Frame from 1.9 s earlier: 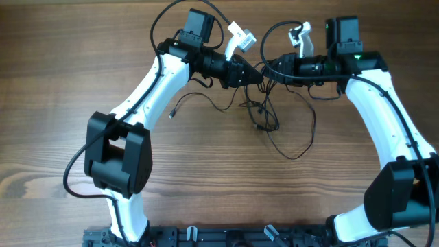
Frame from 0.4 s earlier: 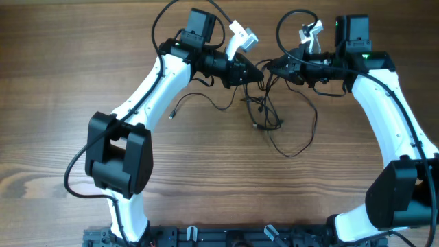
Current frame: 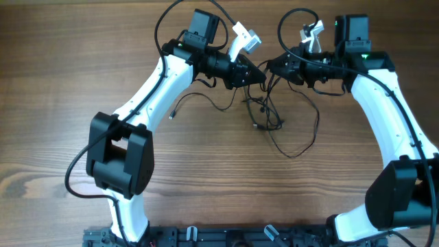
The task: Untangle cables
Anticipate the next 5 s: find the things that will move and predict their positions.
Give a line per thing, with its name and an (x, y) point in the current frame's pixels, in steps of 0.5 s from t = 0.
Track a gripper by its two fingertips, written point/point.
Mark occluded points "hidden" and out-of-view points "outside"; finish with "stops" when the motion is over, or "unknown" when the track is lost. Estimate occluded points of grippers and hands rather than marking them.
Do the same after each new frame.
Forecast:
thin black cable: (287, 112) (287, 111) (287, 110) (287, 110) (287, 110) (287, 110) (285, 108) (283, 107) (284, 94) (286, 72) (288, 59)
black USB cable: (238, 101) (238, 101) (239, 101) (239, 101) (239, 101) (238, 100) (237, 98) (236, 97) (241, 92) (249, 83) (253, 79)
black USB cable: (264, 105) (264, 104) (265, 104) (265, 104) (265, 104) (265, 102) (263, 100) (262, 99) (263, 95) (265, 88) (266, 84)
robot's left gripper: (265, 78)/(265, 78) (264, 77)/(265, 79) (264, 77)/(264, 78) (263, 78)/(265, 81) (264, 80)/(265, 83) (263, 81)/(263, 81) (262, 75)/(262, 75) (263, 75)/(263, 75) (262, 76)/(262, 76) (245, 68)/(245, 68) (243, 73)/(243, 73)
robot's right gripper: (268, 65)/(271, 68) (268, 67)/(268, 67) (268, 67)/(268, 67) (268, 66)/(268, 66) (268, 66)/(268, 66) (268, 66)/(271, 69) (268, 67)/(272, 70) (266, 67)/(270, 71) (258, 68)/(258, 68) (294, 26)/(294, 26) (353, 22)/(353, 22)

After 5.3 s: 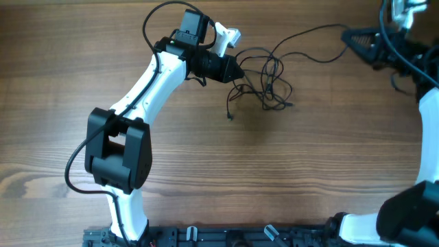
thin black cable: (289, 60) (277, 86) (277, 88) (272, 89) (270, 89) (271, 90) (270, 90) (272, 84) (292, 63) (324, 66) (317, 107)
black USB cable: (252, 81) (250, 81) (249, 82) (245, 86) (244, 88) (245, 89) (245, 89) (246, 87) (248, 79) (249, 80) (252, 77)
black USB cable: (266, 86) (267, 88) (265, 89) (262, 92) (261, 94) (261, 94) (262, 95) (262, 93) (261, 88) stops
robot's left gripper: (243, 74)/(243, 74) (243, 73)/(243, 74) (253, 76)/(253, 76) (257, 77)/(257, 77) (255, 80)/(255, 80) (253, 80)/(253, 80) (253, 80)/(253, 80) (244, 79)/(244, 79) (223, 76)/(224, 76) (221, 76)/(224, 76) (207, 63)/(235, 67)
robot's right gripper: (341, 37)/(341, 38) (350, 64)/(365, 81) (303, 66)/(314, 83) (270, 61)/(275, 81) (269, 61)/(272, 71) (263, 61)/(269, 79) (272, 68)/(273, 76) (281, 57)/(281, 58) outside (382, 31)/(382, 32) (359, 62)/(370, 91)

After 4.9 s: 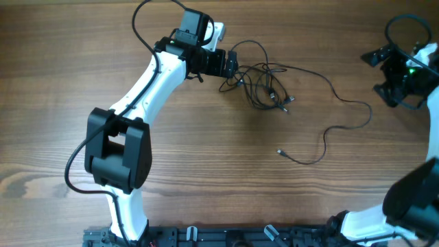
thin black cable: (318, 107) (317, 108) (316, 108) (316, 108) (316, 108) (316, 108) (316, 108) (316, 108) (312, 103) (306, 97) (291, 86)
robot's right gripper: (362, 57)/(375, 86) (367, 65)/(376, 96) (368, 65)/(377, 96) (368, 65)/(377, 96) (371, 64)/(375, 97) (376, 64)/(370, 97) (391, 50)/(384, 84) (297, 55)/(312, 76) (267, 66)/(276, 90) (276, 46)/(276, 46) outside

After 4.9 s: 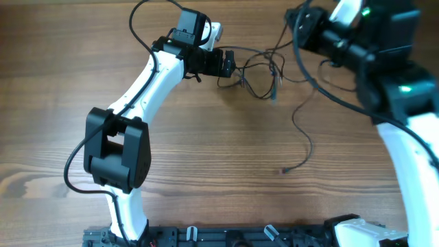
thin black cable: (292, 86) (290, 89) (303, 82) (317, 84) (326, 86) (326, 86) (325, 87) (300, 68) (325, 61) (350, 85) (333, 100)
black USB cable: (248, 69) (267, 104) (283, 108) (283, 108) (283, 108) (283, 108) (282, 111) (238, 100) (218, 97) stops
black USB cable: (261, 77) (285, 110) (303, 117) (303, 117) (303, 117) (303, 117) (300, 120) (247, 110) (223, 107) stops
robot's left gripper: (206, 63)/(235, 67) (206, 61)/(228, 61) (229, 62)/(243, 75) (258, 84)/(284, 92) (273, 92)/(293, 97) (272, 102)/(289, 91) (278, 105)/(281, 102) (230, 93)/(230, 93) (207, 90)/(209, 89) stops
robot's right gripper: (290, 9)/(290, 9) (287, 9)/(287, 9) outside (362, 6)/(362, 6) (364, 12)/(364, 12) (364, 14)/(364, 14) (362, 18)/(362, 18) outside outside outside (383, 62)/(383, 62)

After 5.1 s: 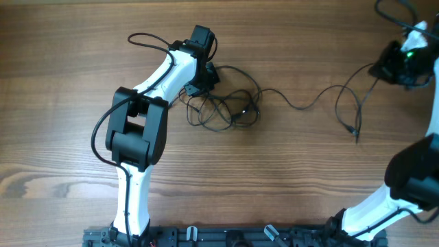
thin black cable: (329, 102) (318, 113) (318, 114) (319, 115) (311, 91) (294, 28) (355, 68) (401, 91) (384, 51) (386, 66) (386, 84)
robot's left gripper: (207, 90)/(208, 89) (207, 90)/(209, 89) (195, 92)/(221, 80) (194, 92)/(221, 80) stops
robot's right gripper: (367, 72)/(367, 72) (309, 79)/(319, 85) (295, 85)/(316, 103) (299, 97)/(312, 107) (296, 56)/(297, 57) outside (438, 28)/(438, 28) (428, 90)/(428, 90) (407, 25)/(407, 25) (412, 70)/(412, 70) (416, 101)/(419, 114)

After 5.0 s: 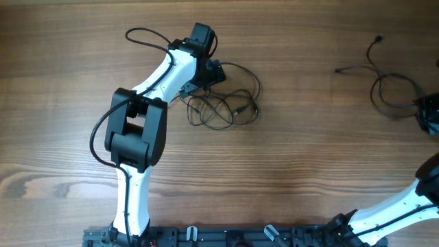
robot's right gripper: (416, 101)/(419, 114) (405, 98)/(419, 125) (376, 60)/(386, 65) (346, 73)/(364, 72) (339, 83)/(354, 80) (349, 73)/(350, 73) (384, 61)/(385, 62) (361, 50)/(386, 66) (301, 63)/(325, 71) (252, 67)/(277, 72) (241, 71)/(267, 76)

